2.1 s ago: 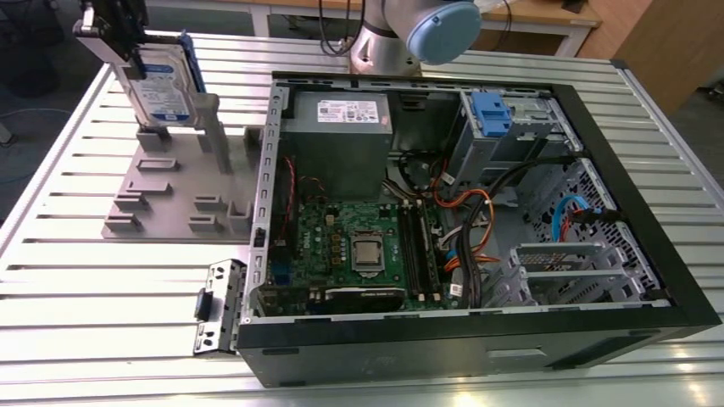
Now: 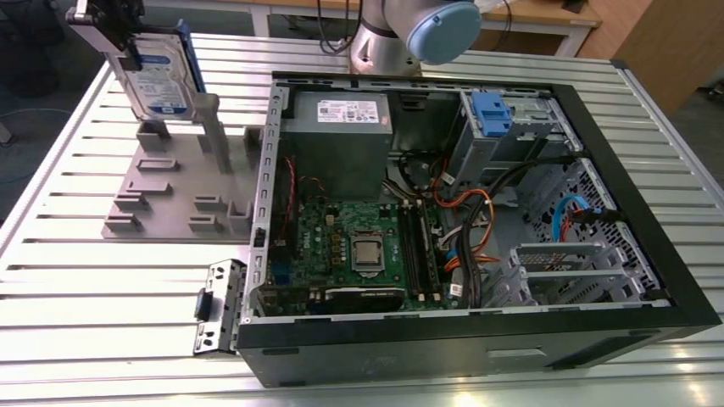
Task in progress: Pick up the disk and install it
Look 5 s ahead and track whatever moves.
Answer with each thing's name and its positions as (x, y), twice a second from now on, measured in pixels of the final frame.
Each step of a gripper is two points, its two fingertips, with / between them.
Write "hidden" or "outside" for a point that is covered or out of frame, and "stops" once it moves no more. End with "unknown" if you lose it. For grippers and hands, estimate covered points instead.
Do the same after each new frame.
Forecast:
hard disk in blue caddy: (158, 75) (156, 70) (155, 67) (154, 64) (153, 62) (152, 59) (152, 57) (150, 53) (150, 52) stops
gripper: (141, 56)/(134, 68) (139, 52)/(132, 64) (138, 49)/(131, 61) (137, 46)/(130, 58) (135, 43)/(128, 56) (134, 40)/(127, 52) (133, 37)/(125, 49) (131, 34)/(124, 46) (130, 31)/(123, 43) stops

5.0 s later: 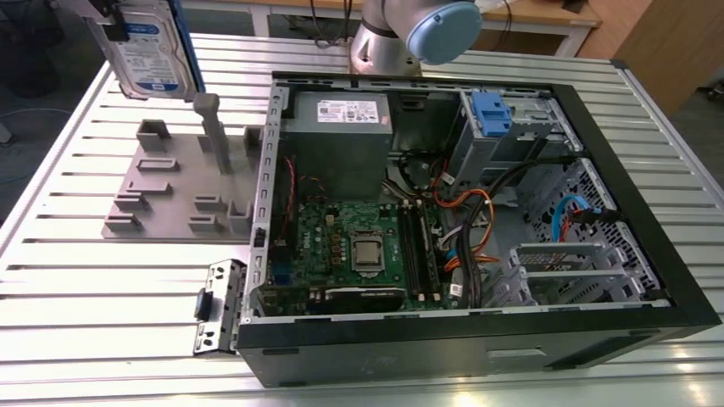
hard disk in blue caddy: (147, 46) (146, 44) (145, 41) (144, 38) (143, 36) (142, 34) (140, 31) (139, 28) (138, 26) (137, 22) (135, 18)
gripper: (128, 26)/(120, 38) (127, 24)/(119, 36) (125, 19)/(117, 31) (123, 16)/(115, 28) (122, 13)/(114, 25) (121, 10)/(113, 22) (120, 7)/(111, 19) (118, 4)/(110, 16) (117, 1)/(108, 12) outside/(106, 7) outside/(103, 2)

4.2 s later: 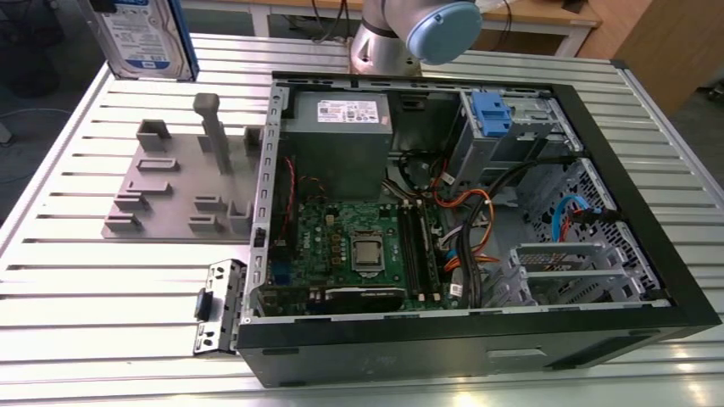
hard disk in blue caddy: (138, 25) (136, 20) (134, 16) (132, 11) (130, 7) (129, 3) (127, 2) (125, 1) stops
gripper: outside/(107, 10) outside/(105, 4) outside outside outside outside outside outside outside outside outside

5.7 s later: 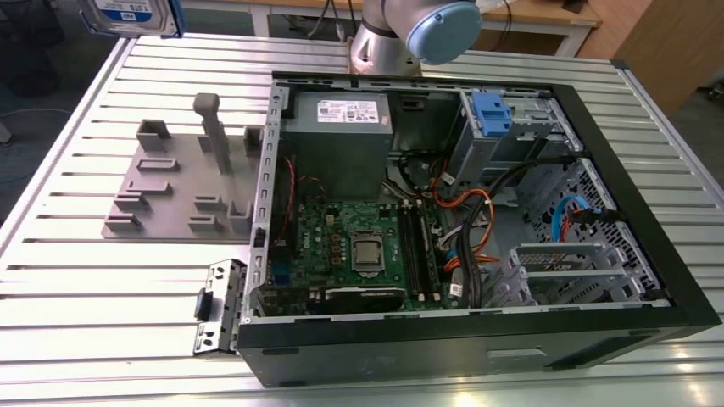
hard disk in blue caddy: (118, 0) (120, 0) (122, 0) (124, 0) (129, 0) (134, 0) (140, 0) (145, 0) (153, 0) (160, 0) (168, 0)

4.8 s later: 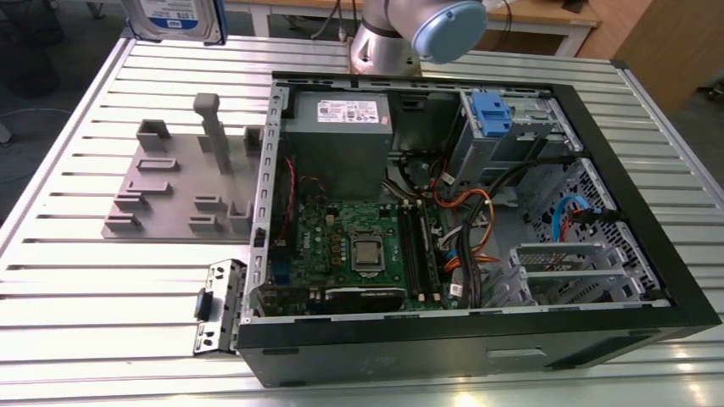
hard disk in blue caddy: (165, 0) (173, 0) (181, 0) (189, 0) (197, 0) (205, 0) (213, 0) (221, 0) (230, 0) (238, 0) (247, 0)

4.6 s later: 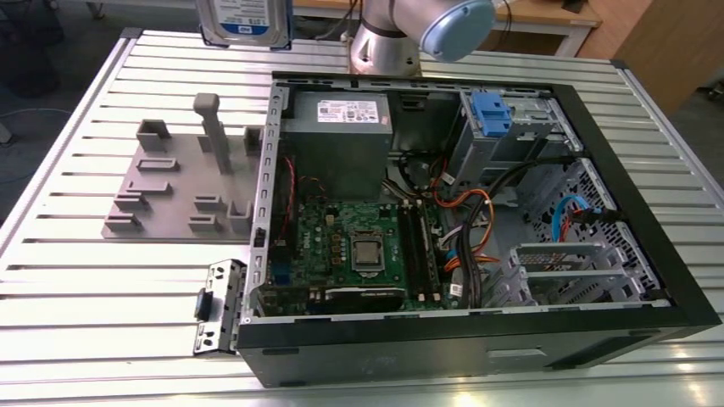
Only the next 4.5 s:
hard disk in blue caddy: (240, 0) (249, 0) (257, 0) (266, 0) (275, 0) (284, 0) (292, 0) (301, 0) (311, 0) (321, 0)

